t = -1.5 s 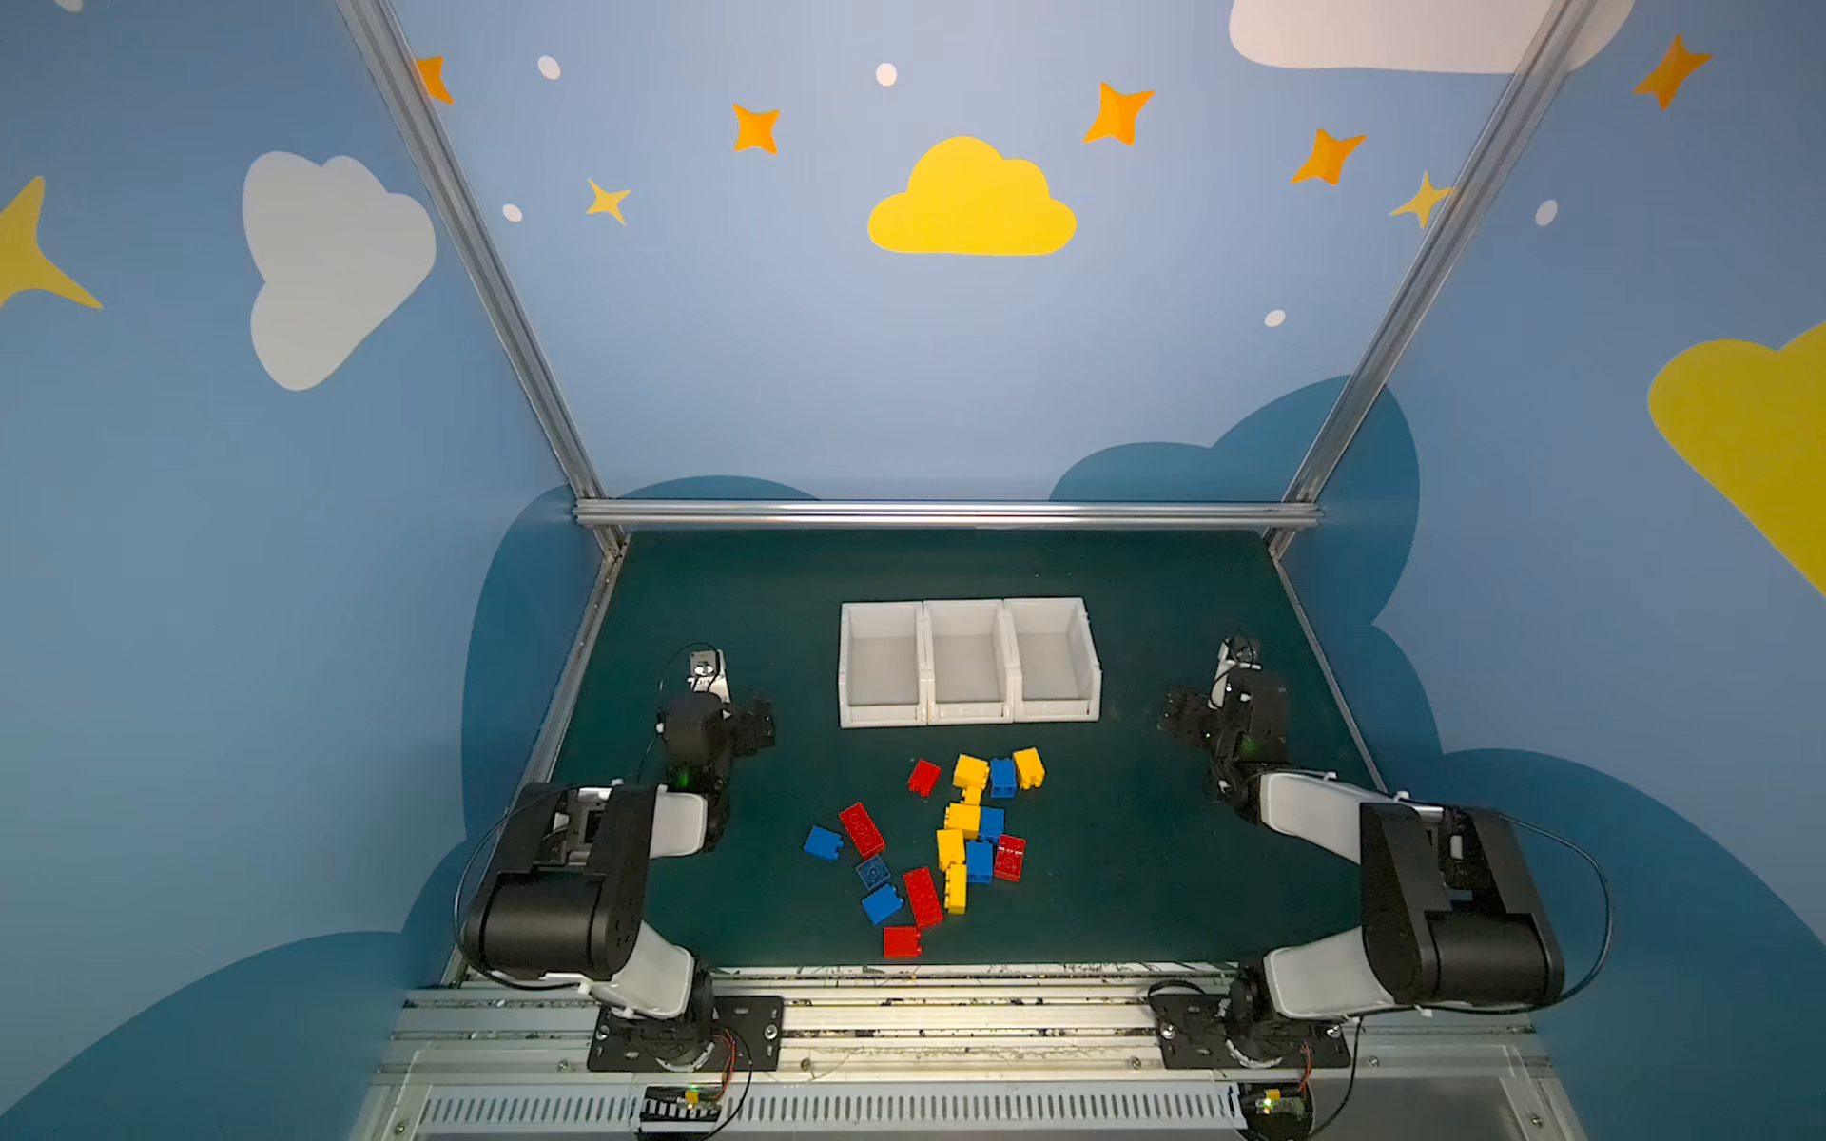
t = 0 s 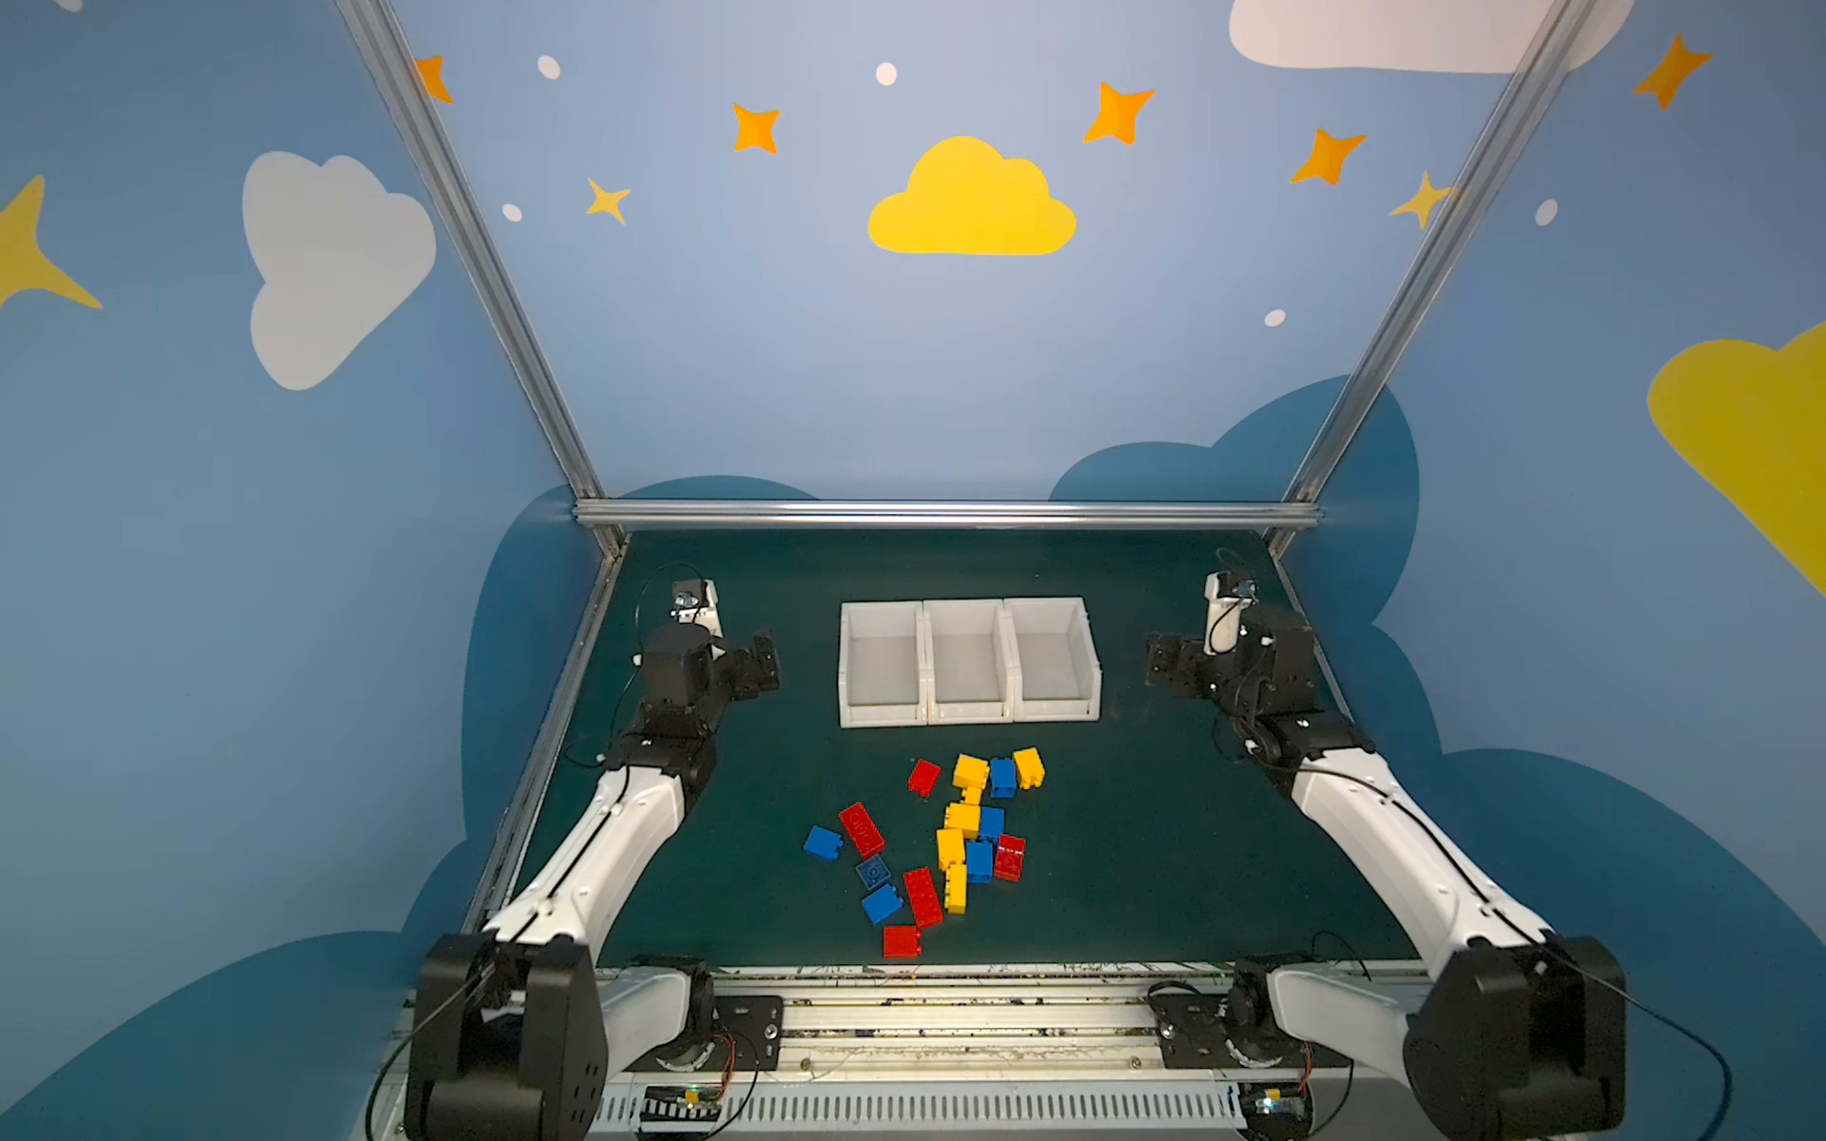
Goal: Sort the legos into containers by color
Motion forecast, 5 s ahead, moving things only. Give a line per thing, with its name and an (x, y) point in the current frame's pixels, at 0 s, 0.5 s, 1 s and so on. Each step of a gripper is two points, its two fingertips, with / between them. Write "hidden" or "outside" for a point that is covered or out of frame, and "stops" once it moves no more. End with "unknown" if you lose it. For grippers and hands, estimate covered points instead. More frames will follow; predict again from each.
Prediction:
small yellow lego brick: (1027, 767) (1027, 767) (1027, 767) (1027, 767) (1029, 769) (1030, 770) (1044, 723) (1047, 699) (1042, 690) stops
robot's left gripper: (695, 641)/(767, 634) (742, 736)/(808, 722) (767, 754)/(832, 742) (771, 754)/(834, 742) (771, 755)/(835, 743) (772, 762)/(836, 749) (772, 764)/(836, 751) (775, 769)/(838, 756) (777, 769)/(840, 757) (778, 766)/(840, 755) (784, 779)/(845, 769)
robot's right gripper: (1146, 639)/(1215, 644) (1069, 747)/(1128, 746) (1020, 756)/(1062, 753) (1016, 756)/(1053, 754) (1018, 764)/(1053, 762) (1017, 774)/(1048, 770) (1032, 770)/(1051, 767) (1056, 647)/(1075, 646) (1043, 658)/(1070, 656) (1045, 658)/(1073, 656) (1059, 681)/(1088, 680)

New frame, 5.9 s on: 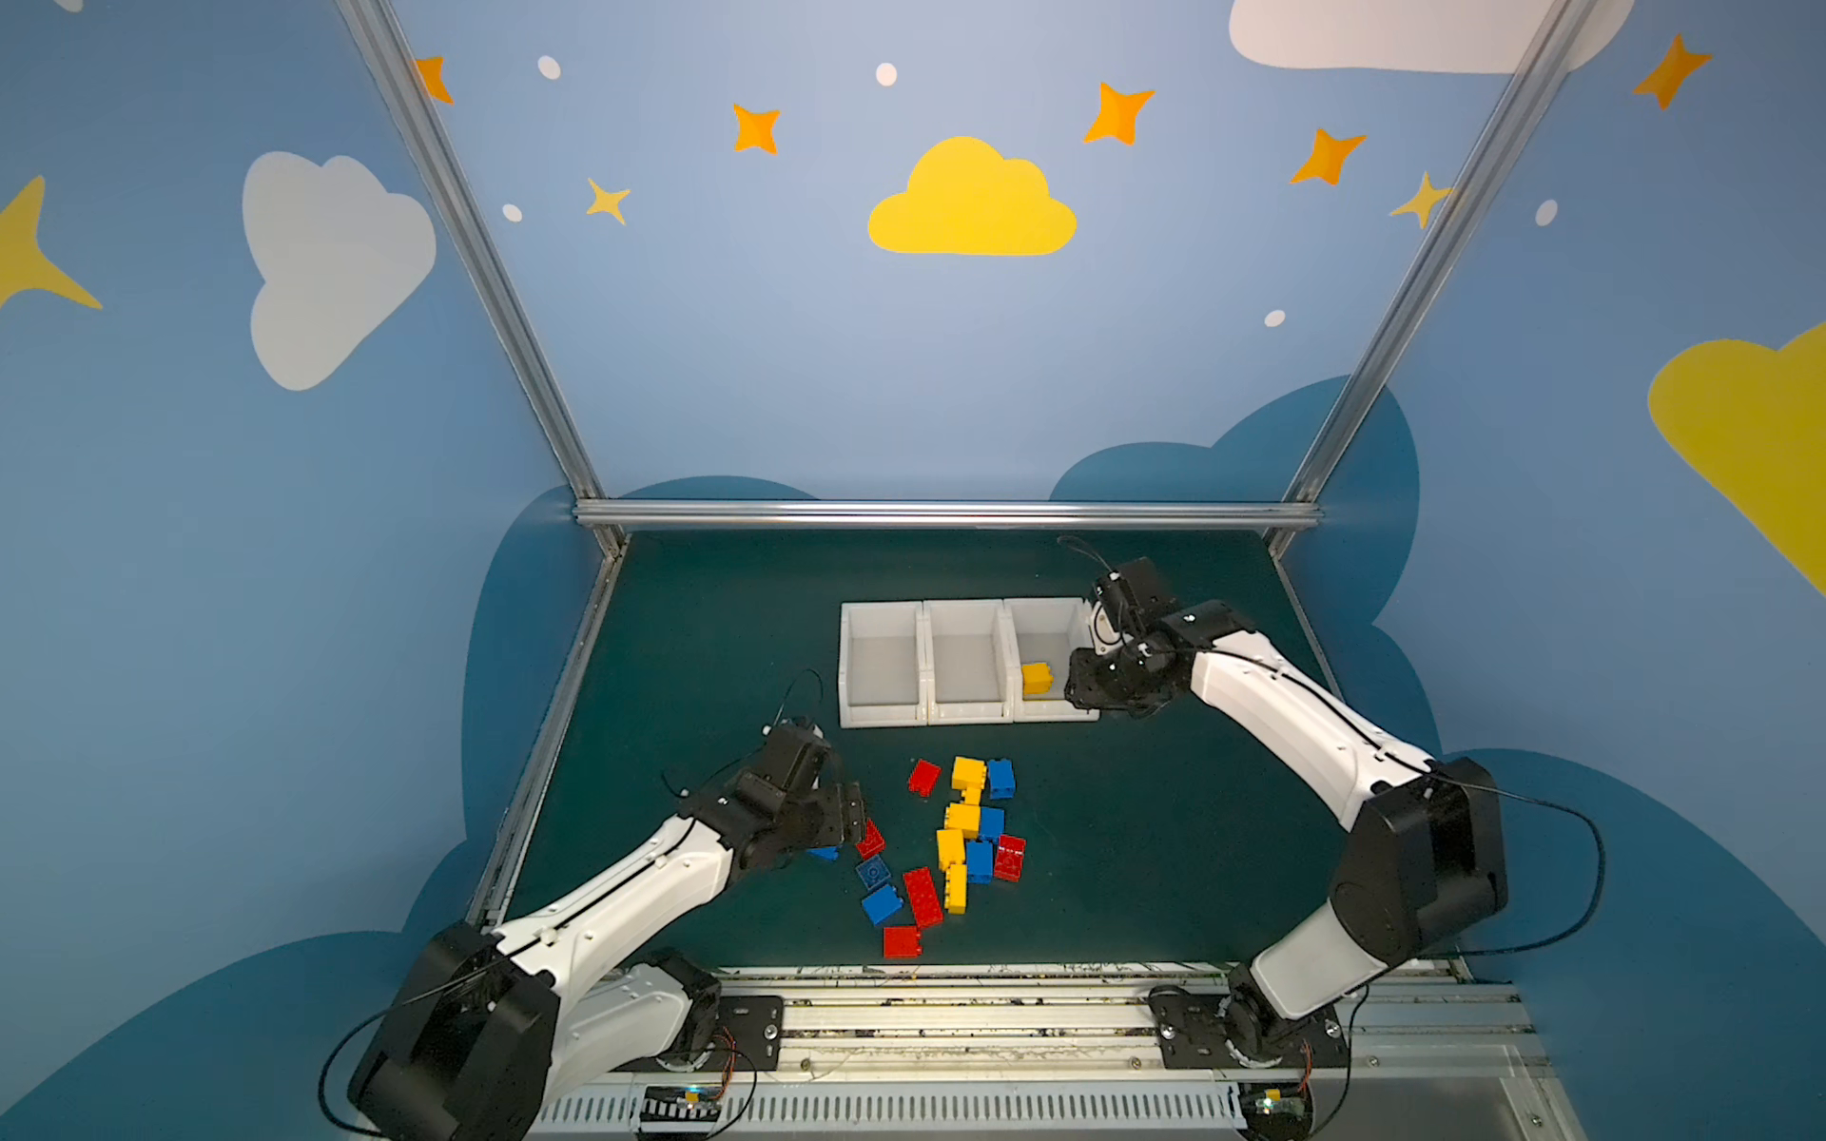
long red lego brick: (862, 830) (866, 830) (871, 830) (880, 814) (891, 788) (902, 761) hidden hidden (979, 650) stops
robot's left gripper: (808, 819)/(865, 812) (837, 819)/(889, 815) (882, 802)/(932, 805) (869, 819)/(910, 825) (881, 825)/(902, 829) (896, 784)/(916, 788) (952, 659)/(970, 663) (954, 658)/(985, 665) (940, 667)/(973, 673) (883, 696)/(920, 702) (801, 818)/(847, 817)
robot's right gripper: (1066, 695)/(1096, 697) (1065, 700)/(1095, 701) (1070, 701)/(1100, 703) (1073, 706)/(1102, 708) (1073, 706)/(1102, 708) (1076, 705)/(1103, 707) (1088, 708)/(1116, 711) (1091, 719)/(1122, 722) (1090, 719)/(1120, 723) (1081, 728)/(1111, 731) (1058, 727)/(1087, 729)

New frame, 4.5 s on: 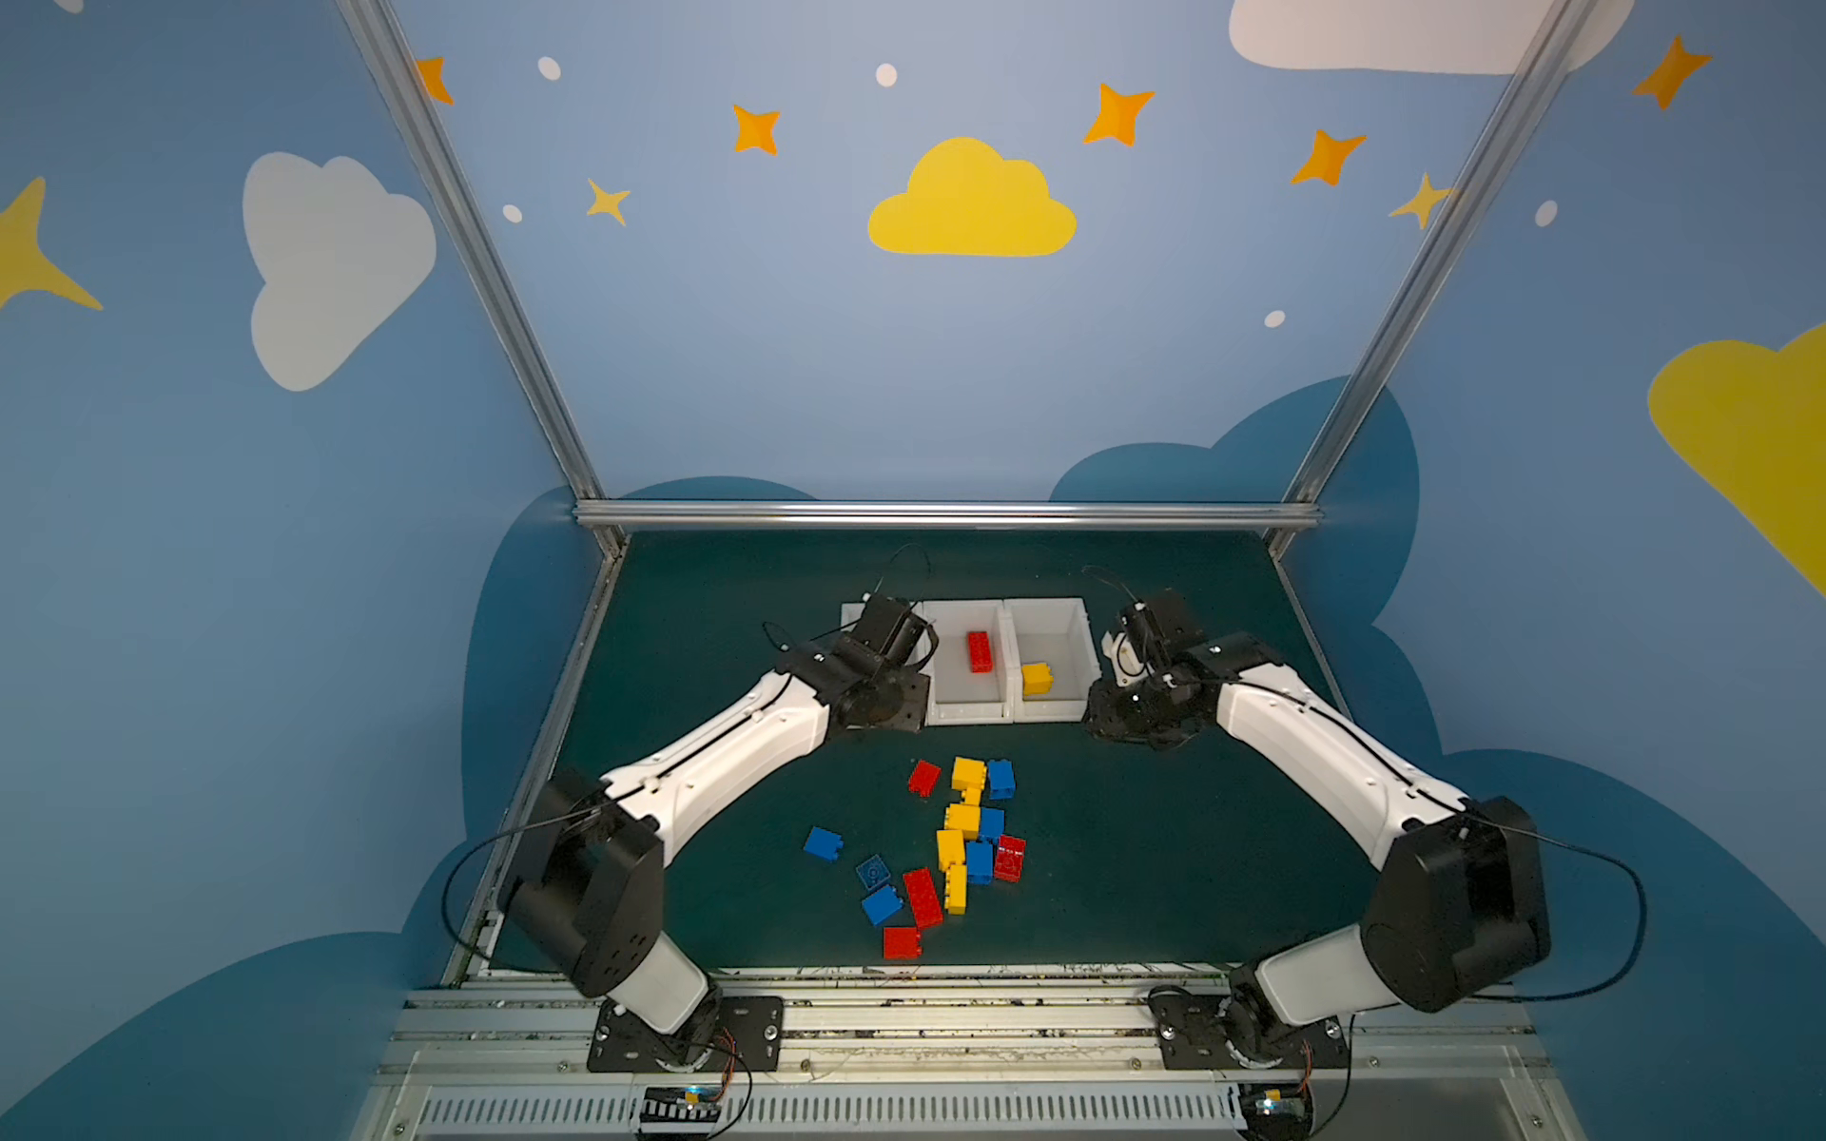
blue lego brick: (822, 844) (822, 844) hidden hidden hidden hidden hidden hidden (896, 685) stops
robot's left gripper: (883, 696)/(920, 702) (801, 818)/(847, 817) (801, 843)/(848, 842) (810, 845)/(841, 846) (827, 804)/(856, 804) (855, 678)/(880, 677) (857, 676)/(892, 675) (840, 680)/(878, 677) (803, 719)/(845, 712) (785, 736)/(827, 728) (787, 743)/(829, 735)
robot's right gripper: (1081, 728)/(1111, 731) (1058, 727)/(1087, 729) (1055, 729)/(1085, 731) (1054, 729)/(1083, 731) (1053, 730)/(1082, 732) (1057, 731)/(1086, 733) (1056, 731)/(1087, 733) (1033, 743)/(1063, 743) (981, 757)/(1011, 753) (938, 772)/(976, 764) (945, 778)/(989, 770)

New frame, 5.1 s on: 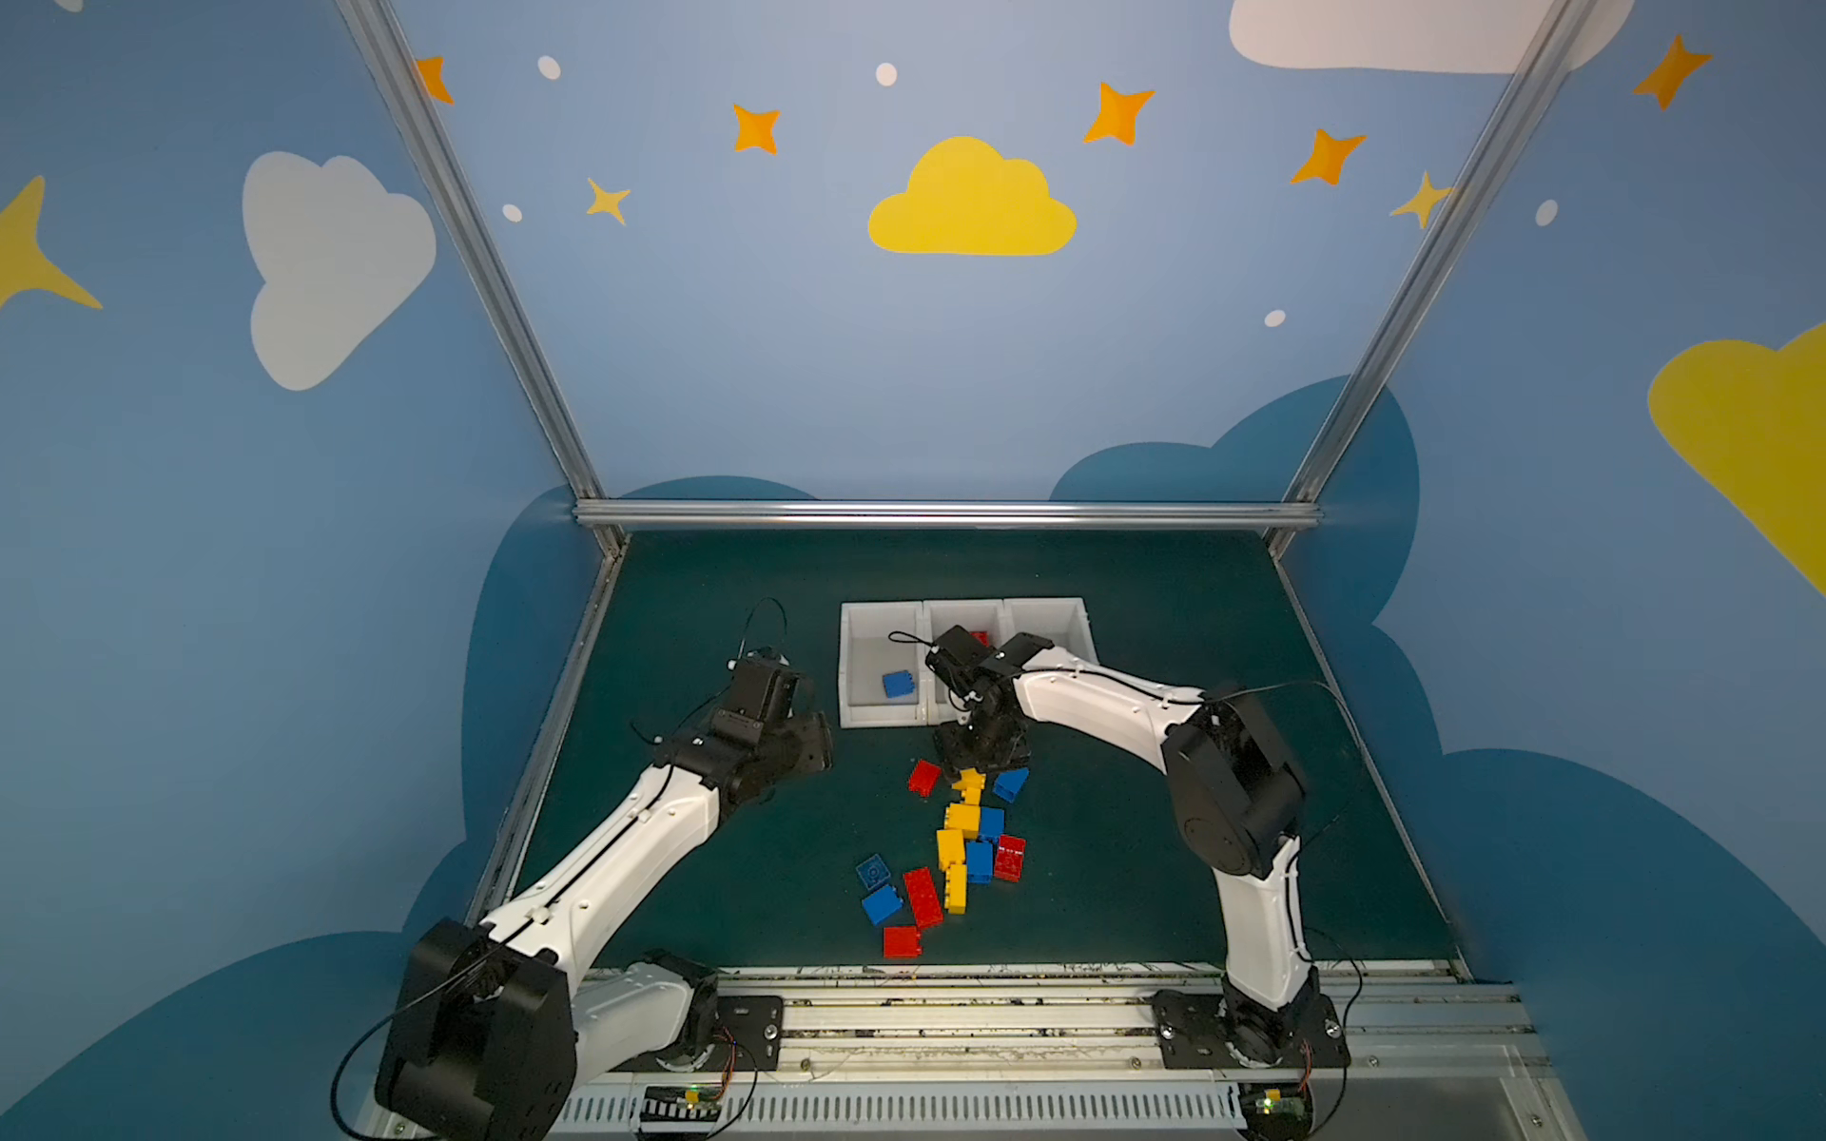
yellow lego brick: (967, 776) (967, 779) (974, 722) (1057, 658) stops
robot's left gripper: (787, 746)/(829, 737) (785, 751)/(827, 742) (779, 756)/(821, 745) (782, 761)/(824, 750) (794, 763)/(835, 753) (806, 771)/(847, 762) (834, 791)/(876, 788) (883, 763)/(922, 768) (911, 770)/(944, 782) (915, 772)/(933, 779) (927, 749)/(945, 756)
robot's right gripper: (946, 780)/(990, 772) (951, 781)/(982, 776) (936, 724)/(967, 717) (1039, 655)/(1070, 654) (1034, 655)/(1082, 653) (1043, 668)/(1092, 667) (1053, 699)/(1103, 702) (1063, 711)/(1114, 719) (1069, 713)/(1120, 721) stops

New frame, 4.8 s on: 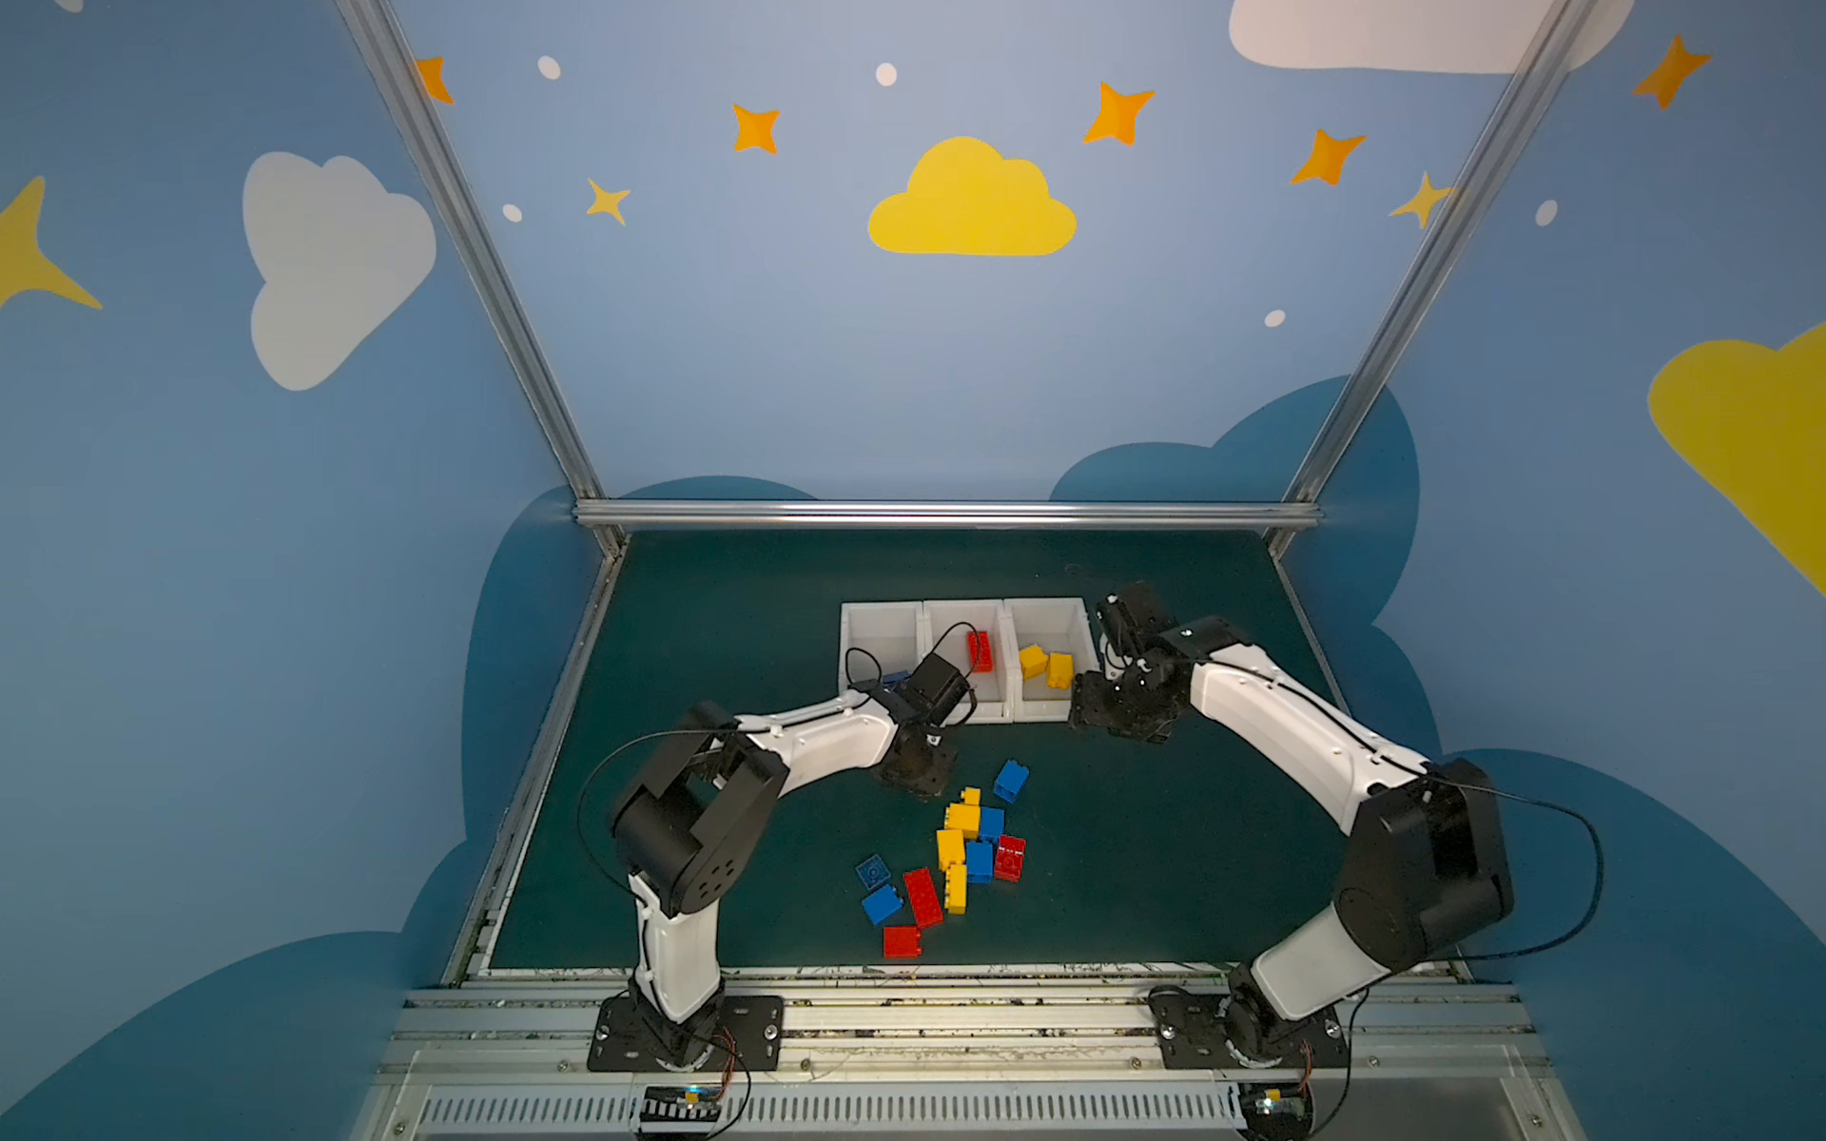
blue lego brick: (1010, 779) (1010, 779) (1010, 779) (1010, 779) (1010, 779) (1010, 779) (1002, 762) (993, 741) (983, 720) (920, 661) (875, 682)
robot's left gripper: (915, 772)/(932, 779) (969, 661)/(987, 668) (958, 668)/(986, 680) (941, 655)/(973, 667) (876, 670)/(913, 677) (823, 718)/(863, 718) (820, 721)/(861, 720) (821, 724)/(862, 723) (810, 737)/(851, 734) (798, 752)/(838, 747) (798, 762)/(839, 756)
robot's right gripper: (1073, 722)/(1122, 731) (1076, 719)/(1123, 727) (1077, 723)/(1127, 731) (1074, 723)/(1124, 732) (1029, 745)/(1080, 747) (998, 759)/(1052, 756) (994, 769)/(1047, 765) (1014, 786)/(1040, 784) (986, 746)/(1007, 744) (897, 649)/(916, 645) (871, 662)/(905, 652)

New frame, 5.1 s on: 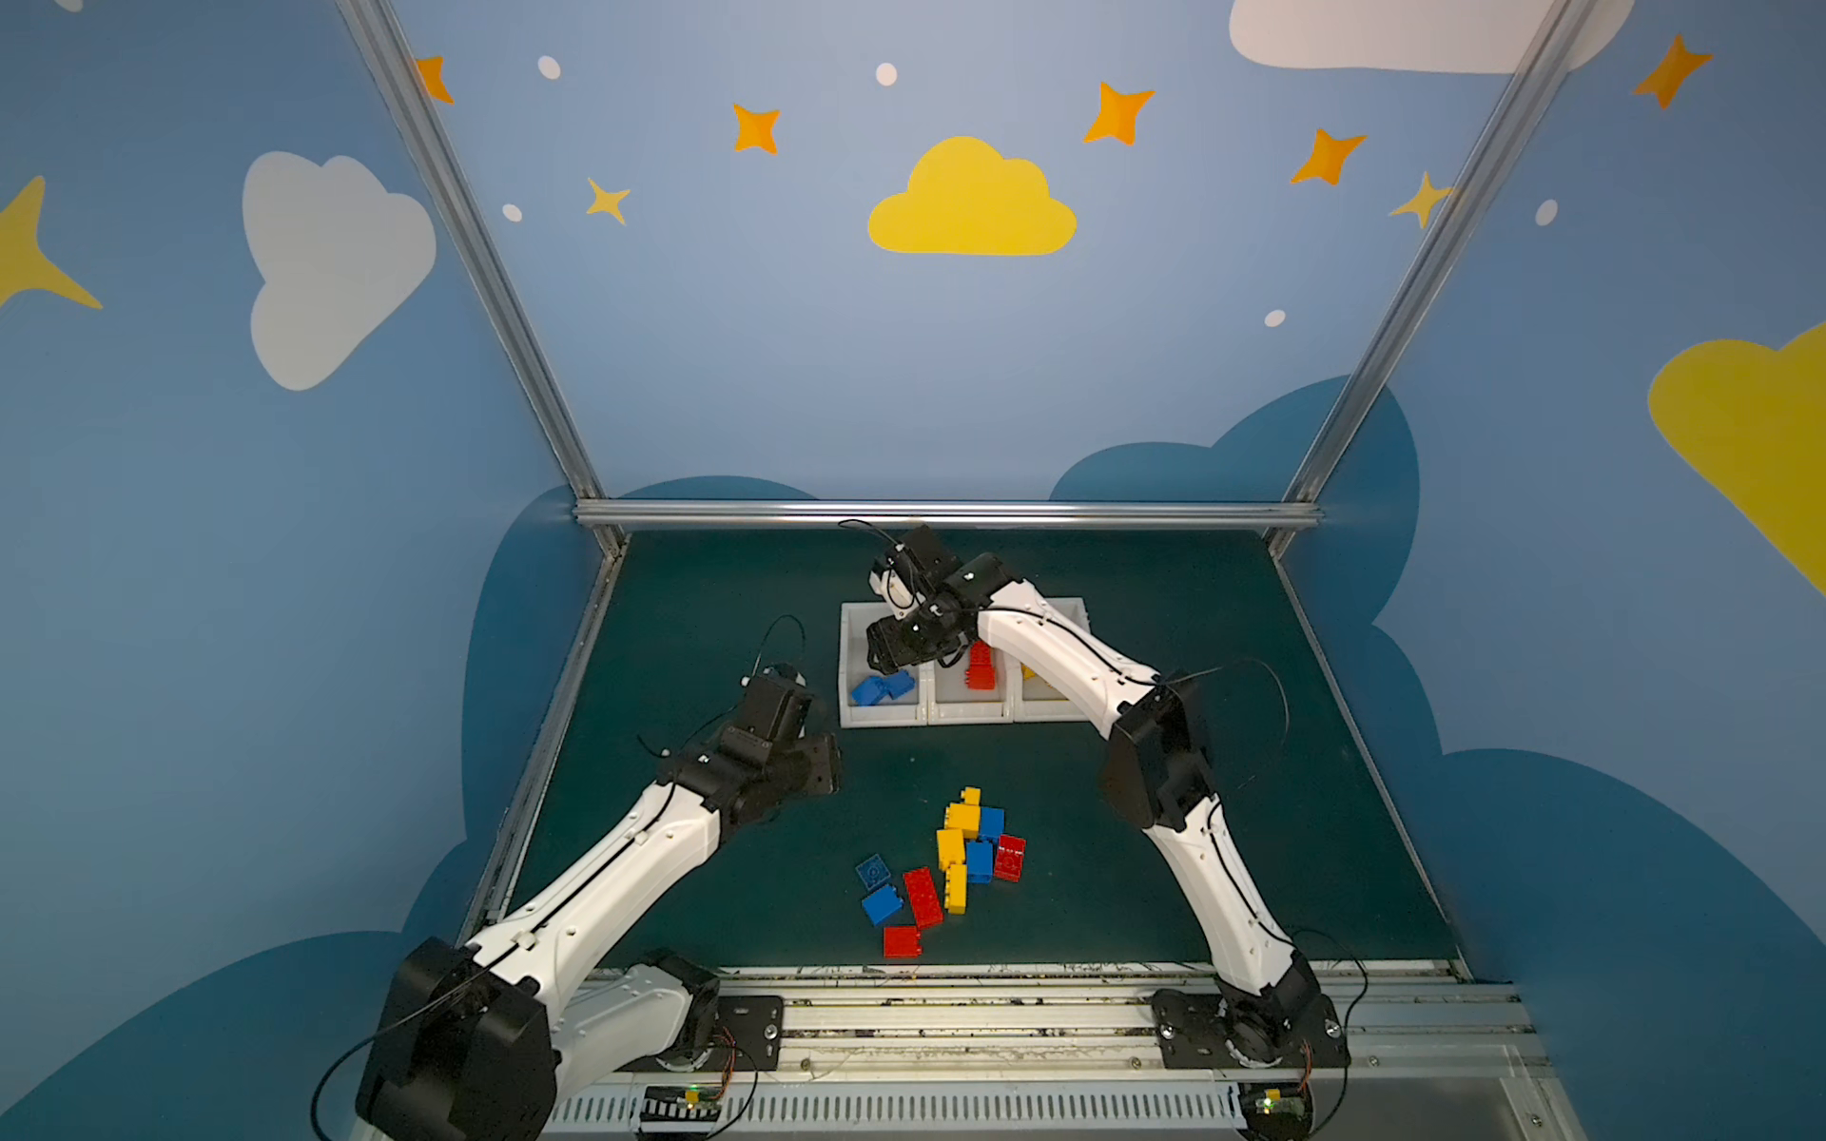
dark blue lego brick: (873, 870) (873, 870) (873, 870) (873, 870) (873, 870) (873, 870) (873, 870) hidden hidden (896, 653) (894, 653)
robot's left gripper: (798, 764)/(840, 759) (802, 769)/(843, 764) (812, 840)/(855, 832) (830, 898)/(870, 878) (856, 886)/(895, 868) (861, 869)/(897, 859) (869, 873)/(892, 870) (875, 804)/(896, 802) (874, 667)/(892, 663) (870, 653)/(899, 648) (858, 673)/(888, 665)
robot's right gripper: (869, 663)/(906, 652) (876, 647)/(915, 636) (968, 693)/(1010, 684) (1016, 730)/(1059, 729) (1017, 729)/(1060, 730) (1018, 730)/(1061, 731) (1021, 734)/(1061, 735) (1025, 739)/(1065, 740) (1044, 739)/(1086, 742) (1053, 743)/(1100, 747) (1035, 760)/(1082, 760)

